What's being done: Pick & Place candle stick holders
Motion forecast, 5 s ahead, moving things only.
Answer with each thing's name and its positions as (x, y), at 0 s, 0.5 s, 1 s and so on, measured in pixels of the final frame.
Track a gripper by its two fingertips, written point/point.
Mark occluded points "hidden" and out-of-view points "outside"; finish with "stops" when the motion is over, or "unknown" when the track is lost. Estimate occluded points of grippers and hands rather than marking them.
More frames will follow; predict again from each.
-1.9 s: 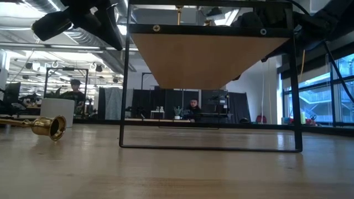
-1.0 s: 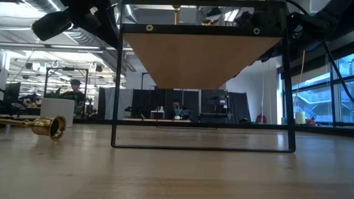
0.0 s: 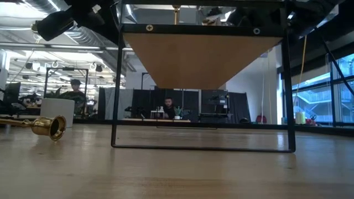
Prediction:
robot's left gripper: (124, 47)/(125, 47) (126, 46)/(126, 46) (126, 45)/(126, 45) (126, 45)/(126, 45) (126, 43)/(126, 43) (127, 41)/(127, 41) (127, 36)/(127, 36) (132, 16)/(132, 16) outside outside outside
robot's right gripper: (212, 45)/(203, 63) (221, 38)/(211, 58) (217, 31)/(207, 49) (201, 24)/(194, 42) (201, 26)/(194, 44) (206, 17)/(197, 36) outside/(231, 24) outside outside outside outside

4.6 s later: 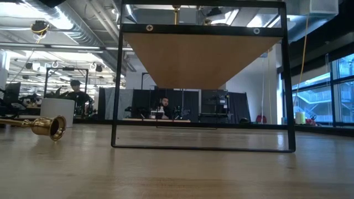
robot's left gripper: outside outside outside outside (146, 4)/(146, 4) (181, 16)/(181, 16) (189, 17)/(189, 17) (189, 18)/(189, 18) (189, 18)/(189, 18) (189, 21)/(189, 21) (181, 32)/(181, 32)
robot's right gripper: outside outside outside outside outside (271, 2)/(271, 2) (242, 24)/(242, 24) (223, 29)/(223, 29) (217, 39)/(217, 39) (218, 44)/(218, 44) (234, 43)/(234, 43)

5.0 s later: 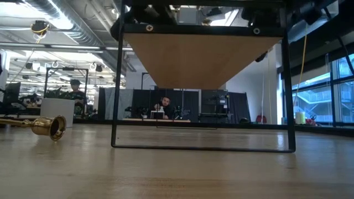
tall brass candlestick holder: (27, 125) (27, 125) (27, 125) (27, 125) (27, 125) (27, 125) (27, 125) (27, 125) (27, 125) (25, 125) (48, 75)
robot's left gripper: (181, 32)/(181, 32) (153, 25)/(153, 25) (142, 24)/(142, 24) (136, 27)/(136, 27) (132, 3)/(132, 3) (30, 45)/(30, 45) outside outside (1, 111)/outside outside outside
robot's right gripper: (234, 43)/(234, 43) (251, 38)/(251, 38) (246, 16)/(246, 16) outside outside outside outside outside outside outside outside

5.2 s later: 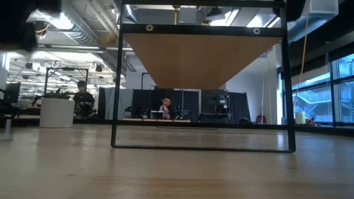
tall brass candlestick holder: (64, 41) hidden hidden hidden hidden hidden (218, 8) (221, 11) (223, 15) stops
robot's left gripper: (21, 64)/(21, 63) outside outside outside outside outside outside outside outside outside outside
robot's right gripper: outside outside outside outside outside outside outside outside (210, 4)/(211, 5) (211, 8)/(212, 9) (207, 5)/(215, 13)

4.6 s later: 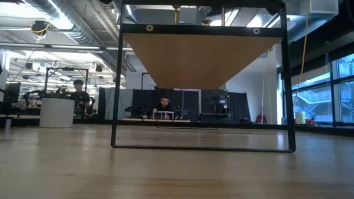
robot's left gripper: outside outside outside outside outside outside outside outside outside (42, 57)/(42, 57) outside
robot's right gripper: (209, 7)/(212, 10) (209, 5)/(216, 14) (233, 7)/(239, 14) outside outside outside outside outside outside outside outside

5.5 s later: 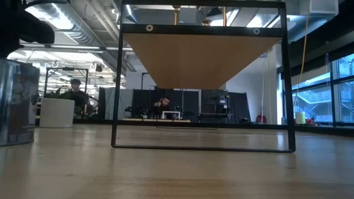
robot's left gripper: outside outside (50, 54)/(50, 54) outside outside (2, 25)/outside outside/(10, 16) (9, 44)/(40, 26) (3, 63)/(27, 50) outside/(1, 63) outside

